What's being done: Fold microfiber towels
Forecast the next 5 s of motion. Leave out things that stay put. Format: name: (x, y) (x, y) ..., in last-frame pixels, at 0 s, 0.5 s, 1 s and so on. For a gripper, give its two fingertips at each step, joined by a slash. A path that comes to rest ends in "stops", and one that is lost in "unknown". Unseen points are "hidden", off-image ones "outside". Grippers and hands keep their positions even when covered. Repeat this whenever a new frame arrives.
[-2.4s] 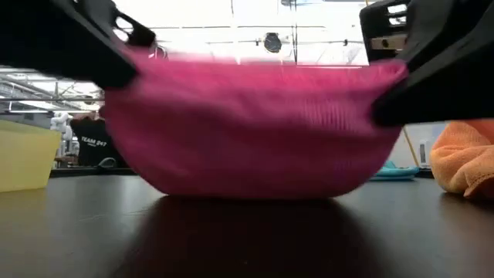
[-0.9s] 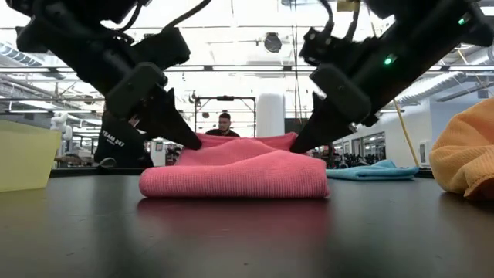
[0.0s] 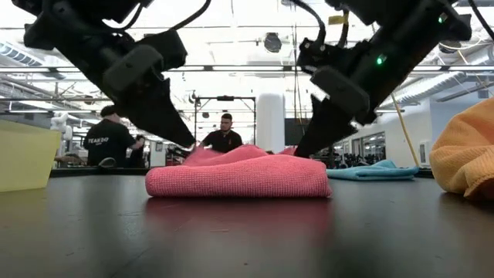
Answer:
pink microfiber towel: (239, 173) (239, 173) (239, 176) (241, 178) (244, 179) (246, 179) (248, 180) (249, 180) (247, 181) stops
left gripper: (189, 146)/(194, 141) (184, 117)/(189, 110) (223, 150)/(226, 143) (233, 151)/(237, 145) (225, 144)/(230, 138) (212, 158)/(215, 153) (198, 171)/(201, 168) (215, 156)/(218, 151) (217, 162)/(220, 156) (232, 160)/(235, 153) (219, 168)/(221, 164)
right gripper: (297, 158)/(295, 153) (304, 128)/(301, 121) (290, 162)/(288, 157) (279, 154)/(276, 148) (274, 146)/(270, 140) (280, 158)/(276, 152) (286, 169)/(283, 165) (272, 141)/(269, 135) (281, 153)/(278, 147) (290, 154)/(286, 149) (298, 179)/(294, 175)

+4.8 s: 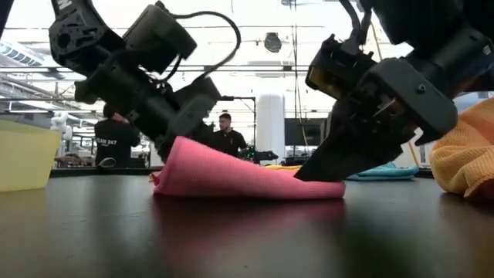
pink microfiber towel: (242, 175) (250, 181) (235, 181) (233, 181) (235, 181) (235, 165) (235, 149) (256, 188) (269, 189) (274, 186) (287, 186)
left gripper: (228, 170)/(231, 165) (204, 166)/(207, 161) (204, 162)/(208, 156) (212, 165)/(215, 161) (222, 171)/(224, 168) (216, 170)/(219, 166) (211, 168)/(214, 164) (218, 169)/(222, 164) (270, 154)/(274, 147) (251, 165)/(255, 160) (233, 142)/(237, 136)
right gripper: (298, 181)/(294, 176) (299, 178)/(294, 173) (291, 141)/(286, 134) (269, 159)/(263, 144) (244, 191)/(235, 165) (253, 166)/(248, 146) (262, 141)/(261, 126) (316, 197)/(306, 168) (331, 152)/(327, 131) (353, 159)/(342, 146) (321, 128)/(317, 122)

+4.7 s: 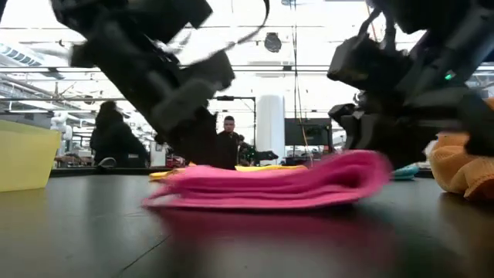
pink microfiber towel: (274, 185) (291, 187) (302, 189) (308, 190) (295, 191) (297, 188) (303, 183) (279, 174) (272, 176) (269, 179) (255, 178)
left gripper: (229, 175)/(233, 171) (232, 153)/(236, 148) (235, 175)/(238, 170) (236, 174)/(239, 169) (218, 175)/(223, 169) (220, 170)/(226, 164) (231, 159)/(237, 152) (207, 178)/(215, 172) (218, 170)/(223, 165) (215, 170)/(223, 165) (200, 161)/(212, 155)
right gripper: (363, 173)/(345, 162) (335, 146)/(330, 139) (349, 178)/(342, 169) (314, 167)/(308, 161) (300, 159)/(295, 154) (314, 165)/(307, 159) (282, 136)/(277, 130) (318, 167)/(311, 157) (333, 148)/(322, 140) (352, 163)/(327, 149) (357, 148)/(322, 133)

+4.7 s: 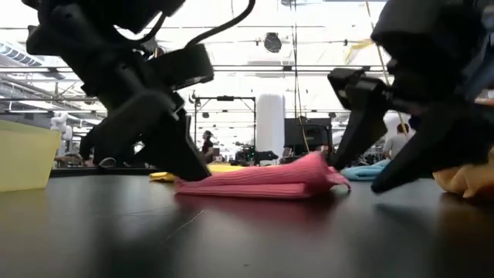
pink microfiber towel: (264, 179) (247, 178) (237, 177) (237, 177) (237, 177) (231, 169) (205, 152) (199, 152) (199, 147) (260, 134) (225, 156)
left gripper: (199, 181)/(210, 175) (201, 145)/(214, 137) (216, 139)/(229, 125) (251, 179)/(261, 155) (258, 179)/(259, 159) (231, 143)/(224, 125) (205, 84)/(196, 65) (201, 86)/(194, 66) (202, 84)/(194, 66) (214, 72)/(211, 60) (217, 78)/(215, 69)
right gripper: (374, 188)/(334, 168) (342, 112)/(312, 102) (331, 65)/(304, 62) (351, 60)/(320, 61) (356, 59)/(324, 61) (350, 133)/(312, 121) (318, 150)/(281, 124) (290, 185)/(274, 148) (278, 148)/(284, 133) (303, 44)/(308, 34) (271, 103)/(278, 92)

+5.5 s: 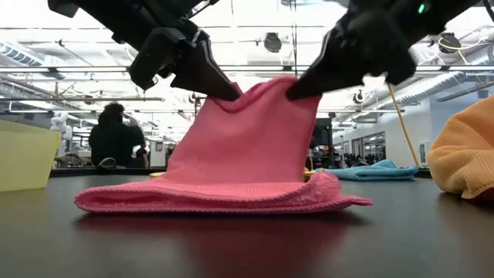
pink microfiber towel: (236, 158) (238, 166) (239, 171) (239, 170) (238, 166) (233, 162) (231, 161) (242, 147) (248, 149) (248, 153) (251, 155)
left gripper: (236, 98)/(238, 92) (230, 117)/(231, 110) (222, 128)/(223, 116) (213, 123)/(219, 107) (219, 107)/(221, 97) (219, 95)/(219, 88) (217, 92)/(217, 85) (212, 68)/(213, 61) (211, 80)/(212, 74) (203, 101)/(204, 95) (177, 104)/(179, 98)
right gripper: (287, 96)/(292, 87) (284, 115)/(288, 107) (283, 127)/(286, 120) (284, 128)/(287, 121) (289, 134)/(291, 126) (299, 146)/(299, 136) (299, 145)/(301, 138) (302, 86)/(305, 81) (299, 88)/(301, 83) (299, 107)/(300, 101) (310, 103)/(313, 97)

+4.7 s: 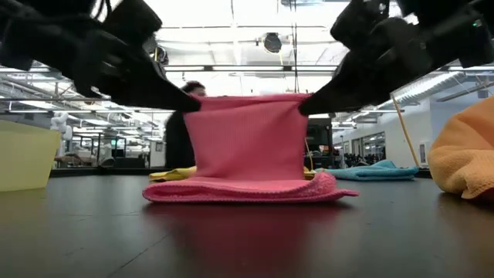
pink microfiber towel: (247, 154) (254, 157) (249, 151) (246, 143) (246, 142) (241, 139) (236, 150) (234, 155) (234, 158) (236, 165) (239, 174)
left gripper: (198, 108)/(199, 102) (163, 102)/(166, 95) (144, 111)/(157, 102) (173, 140)/(188, 118) (210, 130)/(204, 105) (199, 87)/(192, 74) (185, 109)/(180, 97) (162, 127)/(163, 112) (138, 142)/(146, 122) (145, 150)/(156, 135) (160, 156)/(173, 148)
right gripper: (300, 110)/(302, 104) (316, 99)/(320, 93) (287, 93)/(291, 86) (280, 69)/(283, 62) (280, 74)/(283, 67) (283, 80)/(286, 74) (291, 103)/(295, 96) (300, 122)/(304, 114) (309, 140)/(313, 130) (299, 147)/(301, 139) (285, 151)/(284, 145)

